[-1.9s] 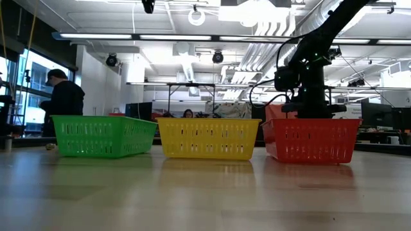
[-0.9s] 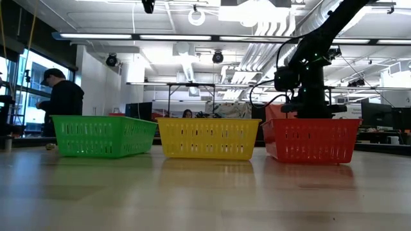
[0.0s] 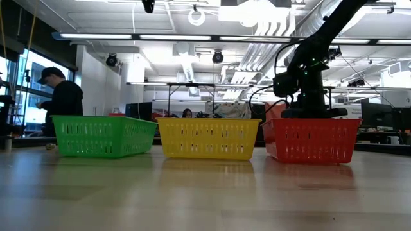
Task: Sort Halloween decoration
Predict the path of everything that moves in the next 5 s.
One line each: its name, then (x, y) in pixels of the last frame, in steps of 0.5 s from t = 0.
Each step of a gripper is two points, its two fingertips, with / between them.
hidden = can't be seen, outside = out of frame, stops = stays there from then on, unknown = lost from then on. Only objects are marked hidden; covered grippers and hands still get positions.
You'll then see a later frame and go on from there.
robot's right gripper: (317, 145)/(319, 145) (314, 136)/(314, 136) (296, 89)/(296, 89) (270, 21)/(271, 21) outside outside (192, 53)/(192, 55) (144, 105)/(144, 106) (129, 116)/(134, 121) (152, 83)/(156, 92) (225, 75)/(225, 84)

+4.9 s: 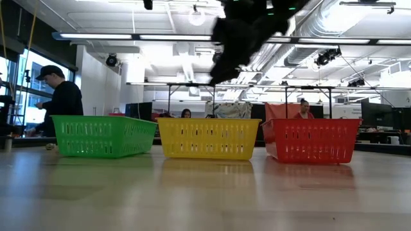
robot's left gripper: outside outside (177, 10)/outside (129, 88)/(136, 85) (109, 131)/(113, 132) (109, 142)/(114, 143) (107, 148)/(110, 149) (111, 143)/(112, 143) (145, 85)/(145, 84) outside outside
robot's right gripper: (210, 76)/(210, 85) outside/(235, 15) outside/(235, 2) outside/(235, 9) outside/(236, 16) outside/(236, 17) (234, 1)/(236, 18) (234, 1)/(236, 18) outside/(236, 15) outside outside

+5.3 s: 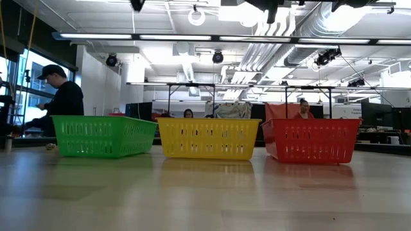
robot's left gripper: outside (125, 82)/(125, 81) (109, 130)/(107, 128) (119, 103)/(116, 95) outside outside outside outside stops
robot's right gripper: outside outside outside outside outside outside outside/(308, 5) outside outside outside outside

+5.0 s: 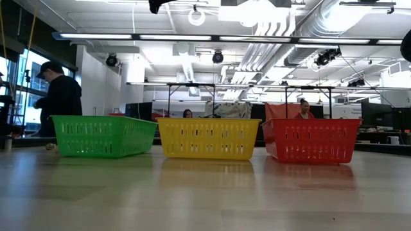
small dark trinket: hidden hidden (275, 39) (259, 35) (234, 30) (208, 25) (164, 60) (125, 96) hidden hidden hidden
robot's right gripper: outside outside (335, 45)/(335, 46) (226, 6)/(226, 6) outside (212, 18)/(212, 18) (162, 72)/(162, 73) (119, 102)/(121, 104) (117, 95)/(124, 105) (188, 80)/(187, 90) (263, 57)/(260, 71)

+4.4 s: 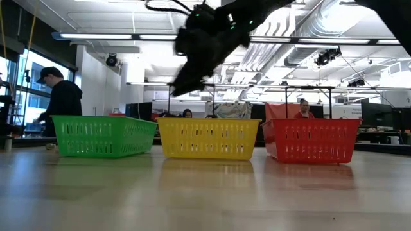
robot's left gripper: outside outside outside (182, 13)/outside (181, 18)/(180, 1) (180, 22)/(180, 6) (179, 28)/(179, 12) (178, 29)/(179, 12) (178, 29)/(179, 12) (177, 33)/(178, 16) (177, 33)/(178, 16)
robot's right gripper: (173, 86)/(173, 95) (250, 67)/(248, 79) outside/(254, 7) outside/(251, 0) outside outside outside outside outside outside outside

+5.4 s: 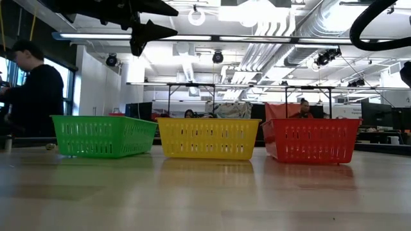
robot's left gripper: (177, 33)/(178, 16) (177, 37)/(179, 21) (179, 34)/(181, 19) (182, 13)/outside outside outside outside outside (181, 13)/outside (106, 79)/(112, 75) (49, 115)/(48, 116)
robot's right gripper: outside outside outside (239, 71)/(241, 74) (218, 79)/(220, 83) (211, 127)/(213, 128) (209, 117)/(212, 122) (232, 19)/(235, 32) outside outside outside/(229, 9)

